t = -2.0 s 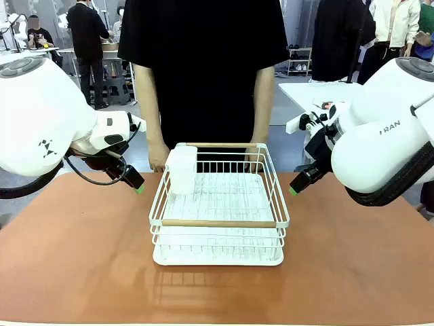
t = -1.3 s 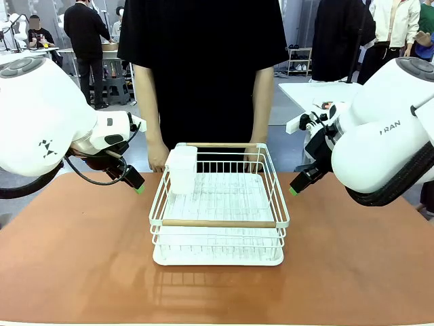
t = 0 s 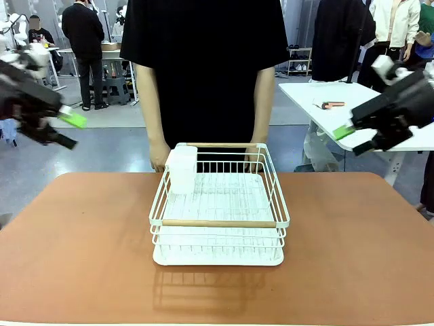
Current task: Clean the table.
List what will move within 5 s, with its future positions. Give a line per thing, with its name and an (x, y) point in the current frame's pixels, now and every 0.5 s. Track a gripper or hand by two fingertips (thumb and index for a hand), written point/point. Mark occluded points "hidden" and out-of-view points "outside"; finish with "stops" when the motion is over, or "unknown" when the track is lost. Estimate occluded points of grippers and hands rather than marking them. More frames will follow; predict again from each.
pink lint roller: (327, 104) (327, 104) (327, 104) (327, 104) (327, 104) (327, 104) (327, 104) (327, 104) (327, 104) (310, 104) (251, 107)
hand on the left: (169, 166)/(163, 173) (169, 166)/(163, 173) (169, 166)/(163, 173) (169, 166)/(164, 173) (171, 165)/(166, 172) (179, 163)/(175, 171) (208, 158)/(204, 167) (266, 150)/(262, 159) (262, 157)/(256, 168) (275, 125)/(278, 134) (247, 98)/(250, 106)
hand on the right: (246, 165)/(252, 173) (246, 165)/(252, 173) (245, 165)/(252, 173) (246, 165)/(253, 173) (252, 161)/(258, 168) (274, 139)/(279, 146) (296, 119)/(302, 124) (320, 99)/(328, 102) (325, 101)/(335, 105) (315, 98)/(322, 105) (250, 94)/(252, 108)
robot's left gripper: (88, 129)/(80, 146) outside outside outside outside stops
robot's right gripper: (351, 154)/(332, 138) (409, 161)/(407, 128) outside outside stops

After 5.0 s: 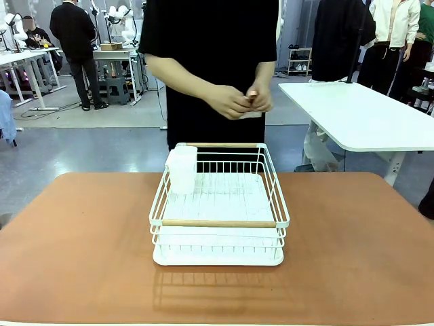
pink lint roller: (251, 107) (199, 101) (177, 100) (81, 99) (81, 92) (92, 95) (87, 88) (79, 86) (74, 87) (70, 86) (68, 86)
hand on the left: (247, 98)/(250, 106) (195, 92)/(200, 103) (178, 92)/(182, 108) (77, 90)/(60, 92) (77, 81)/(60, 80) (89, 84)/(73, 82) (83, 77)/(66, 75) (75, 74)/(58, 73) (70, 75)/(53, 73) (66, 73)/(49, 72) (63, 73)/(46, 71)
hand on the right: (250, 94)/(252, 108) (207, 96)/(204, 105) (186, 96)/(182, 104) (246, 128)/(247, 134) (276, 149)/(278, 156) (283, 160)/(281, 170) (288, 161)/(288, 168) (267, 160)/(270, 169) (269, 160)/(272, 169) stops
robot's left gripper: outside outside outside outside outside outside outside (4, 46)/outside outside (21, 45)/outside (43, 48)/(18, 84)

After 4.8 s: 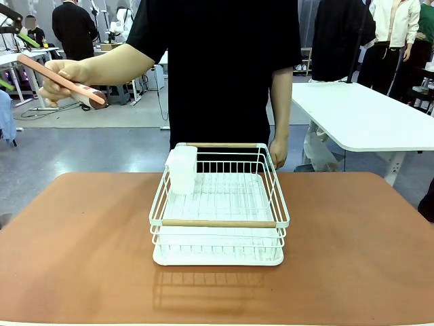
white dish rack: (219, 206) (219, 206) (219, 206) (219, 206) (219, 206) (219, 206) (219, 206) (219, 205) (219, 205) (219, 177) (220, 141)
hand on the left: (63, 73)/(46, 71) (63, 73)/(46, 71) (63, 74)/(46, 73) (63, 77)/(47, 76) (58, 74)/(45, 86) (109, 137)/(97, 143) (134, 157)/(123, 165) (149, 162)/(138, 176) (164, 166)/(154, 187) (169, 147)/(162, 169) (172, 123)/(169, 142)
hand on the right: (271, 161)/(273, 169) (270, 163)/(274, 171) (270, 163)/(274, 172) (269, 162)/(273, 171) (269, 162)/(273, 171) (269, 162)/(273, 171) (270, 164)/(274, 177) (271, 167)/(276, 185) (272, 169)/(277, 193) (270, 149)/(273, 172) (267, 123)/(267, 143)
robot's left gripper: (34, 47)/(10, 85) (51, 54)/(25, 88) (49, 74)/(45, 79) stops

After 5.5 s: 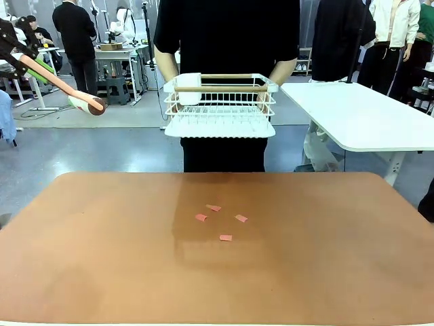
pink lint roller: (68, 89) (82, 129) (97, 170) (107, 182) (115, 188) (124, 193) (132, 197) (140, 201) (151, 204) (176, 206) (202, 206)
white dish rack: (220, 106) (218, 107) (215, 107) (213, 106) (212, 105) (212, 103) (212, 102) (212, 102) (212, 101) stops
pink paper scrap: (201, 217) (201, 217) (201, 217) (201, 217) (201, 217) (201, 217) (201, 217) (201, 217) (201, 217) (201, 217) (210, 207)
hand on the left: (174, 98)/(176, 116) (172, 99)/(173, 117) (170, 100)/(170, 119) (169, 100)/(169, 117) (169, 98)/(168, 116) (169, 97)/(169, 114) (170, 96)/(169, 113) (171, 95)/(170, 112) stops
hand on the right: (264, 97)/(261, 115) (262, 98)/(259, 116) (260, 98)/(257, 117) (258, 98)/(255, 115) (257, 96)/(254, 113) (256, 95)/(253, 112) (256, 95)/(253, 112) (256, 94)/(254, 111) (256, 94)/(254, 111) (255, 92)/(252, 109) (252, 91)/(249, 108)
robot's left gripper: (51, 73)/(46, 80) (67, 110)/(61, 116) (84, 154)/(78, 159) (87, 162)/(81, 166) (95, 165)/(90, 169) (114, 180)/(109, 184) (124, 183)/(119, 187) (129, 188)/(125, 192) (138, 190)/(134, 194) (167, 192)/(162, 196) (193, 193)/(188, 197)

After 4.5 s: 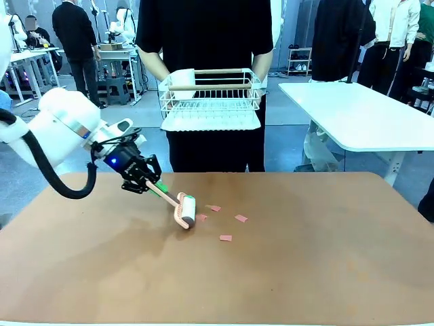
pink lint roller: (176, 206) (202, 206) (222, 207) (242, 207) (262, 207) (261, 201) (257, 189) (239, 174) (180, 179) (122, 185) (92, 195)
pink paper scrap: (201, 217) (210, 207) (232, 207) (254, 208) (276, 208) (274, 202) (270, 191) (252, 176) (196, 180) (140, 185) (110, 196)
pink paper scrap: (241, 218) (241, 218) (254, 216) (267, 213) (279, 211) (278, 205) (274, 193) (257, 178) (201, 182) (145, 187) (115, 198)
robot's left gripper: (167, 192)/(162, 196) (193, 193)/(188, 197) (215, 193)/(210, 197) (236, 194)/(231, 198) (254, 194)/(249, 198) (255, 193)/(250, 197) (248, 166)/(243, 170) (238, 159)/(233, 163) (179, 160)/(174, 165) (108, 168)/(103, 172) (74, 179)/(69, 184)

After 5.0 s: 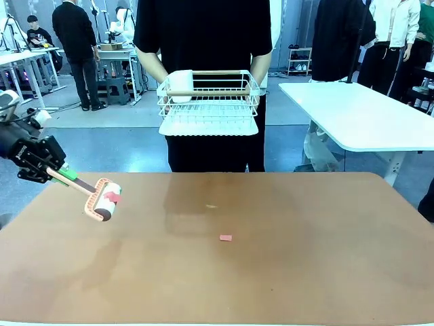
pink lint roller: (92, 195) (93, 197) (100, 209) (105, 224) (108, 230) (128, 231) (173, 231) (201, 232) (232, 234) (254, 236) (260, 233)
pink paper scrap: (110, 196) (111, 198) (116, 210) (121, 225) (125, 230) hidden hidden hidden hidden (269, 235) (276, 233)
pink paper scrap: hidden hidden hidden hidden hidden (152, 221) (191, 219) (215, 220) (230, 221) hidden hidden
pink paper scrap: (115, 198) (117, 200) (121, 212) (126, 227) (130, 234) hidden hidden hidden hidden (270, 237) (278, 235)
robot's left gripper: (74, 179)/(69, 184) (77, 182)/(72, 187) (82, 191)/(77, 196) (89, 208)/(85, 212) (93, 214)/(89, 218) (114, 216)/(110, 220) (161, 216)/(157, 220) (192, 217)/(187, 221) (221, 218)/(216, 222) (247, 220)/(242, 224) (249, 217)/(244, 221)

